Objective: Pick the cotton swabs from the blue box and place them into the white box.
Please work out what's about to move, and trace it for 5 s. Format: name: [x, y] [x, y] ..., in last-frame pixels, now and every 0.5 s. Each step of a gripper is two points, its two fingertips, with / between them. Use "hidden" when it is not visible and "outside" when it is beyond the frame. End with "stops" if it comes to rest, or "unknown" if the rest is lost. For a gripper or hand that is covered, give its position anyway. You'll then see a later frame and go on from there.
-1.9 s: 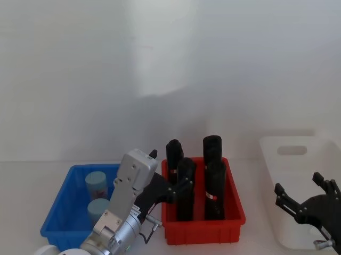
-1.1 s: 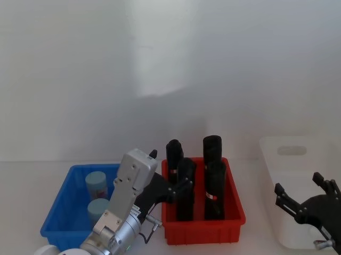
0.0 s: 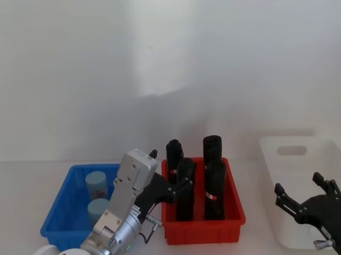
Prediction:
black garbage bag roll: [215, 190] [215, 190] [215, 190] [215, 190] [215, 190] [214, 187] [213, 183] [213, 179] [230, 156] [267, 145] [309, 145]
right gripper: [278, 186]/[316, 175] [273, 184]/[310, 173] [241, 183]/[273, 170] [213, 183]/[241, 168] [199, 183]/[223, 166] [196, 178]/[218, 162] [196, 171]/[216, 158] [197, 163]/[215, 153] [215, 139]/[233, 132] [252, 126]/[273, 120] [298, 122]/[315, 117]

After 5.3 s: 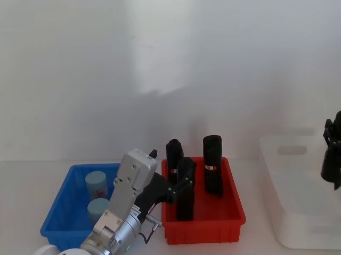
black garbage bag roll: [336, 148] [335, 207] [338, 215] stops
left gripper: [155, 152]/[189, 172] [155, 152]/[189, 172] [153, 151]/[187, 171] [139, 147]/[173, 167] [106, 153]/[140, 171] [87, 170]/[120, 185] [85, 183]/[116, 198] [84, 192]/[116, 205] [85, 196]/[116, 208] [86, 199]/[116, 210] [88, 201]/[116, 212]
right gripper: [328, 122]/[340, 117] [340, 129]/[340, 123] outside outside outside outside outside outside outside outside outside

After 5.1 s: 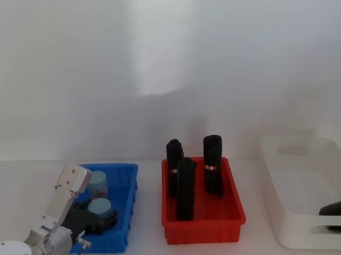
cotton swab jar with light blue lid: [100, 214] [103, 210] [106, 207] [113, 186] [125, 150] [145, 109] [159, 95] [173, 80] [172, 80] [178, 82] [193, 94]
left gripper: [88, 202]/[116, 212] [91, 199]/[116, 209] [94, 196]/[117, 205] [99, 173]/[123, 182] [109, 135]/[135, 144] [126, 94]/[155, 105] [139, 79]/[169, 90] [152, 63]/[182, 75] [151, 63]/[181, 75] [158, 65]/[186, 76] [174, 76]/[201, 89]
right gripper: outside outside outside outside outside [324, 128]/[338, 118] [301, 130]/[324, 118] [277, 132]/[310, 118] [264, 143]/[295, 125] [252, 146]/[281, 123] [235, 148]/[260, 120]

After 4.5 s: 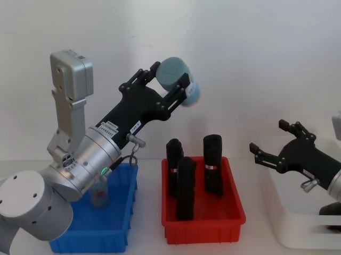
cotton swab jar with light blue lid: [178, 82] [193, 94] [208, 106] [211, 109] [212, 115] [212, 120] [212, 122] [213, 121] [214, 121] [215, 120] [224, 116]
left gripper: [158, 65]/[186, 76] [174, 76]/[201, 89] [190, 87]/[216, 101] [192, 91]/[219, 105] [194, 96]/[220, 110] [195, 101]/[221, 115] [196, 103]/[222, 118] [196, 104]/[222, 118] [196, 104]/[222, 118] [193, 104]/[224, 121] [191, 104]/[226, 123]
right gripper: [252, 146]/[281, 123] [235, 148]/[260, 120] [218, 150]/[239, 116] [211, 159]/[231, 121] [207, 156]/[227, 116] [205, 153]/[224, 111] [205, 148]/[223, 109] [205, 142]/[223, 111] [205, 138]/[224, 113] [204, 136]/[225, 112] [210, 131]/[234, 109]

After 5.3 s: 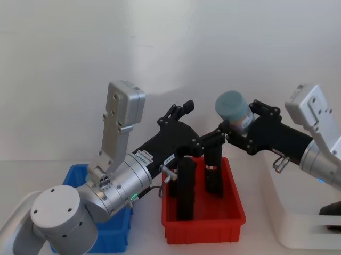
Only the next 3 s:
cotton swab jar with light blue lid: [235, 113] [270, 116] [305, 118] [313, 143] [303, 183] [315, 199] [316, 197]
right gripper: [222, 128]/[247, 107] [255, 127]/[282, 111] [288, 126]/[317, 116] [297, 134]/[325, 126] [289, 149]/[315, 140] [283, 153]/[312, 142] [281, 154]/[309, 144]

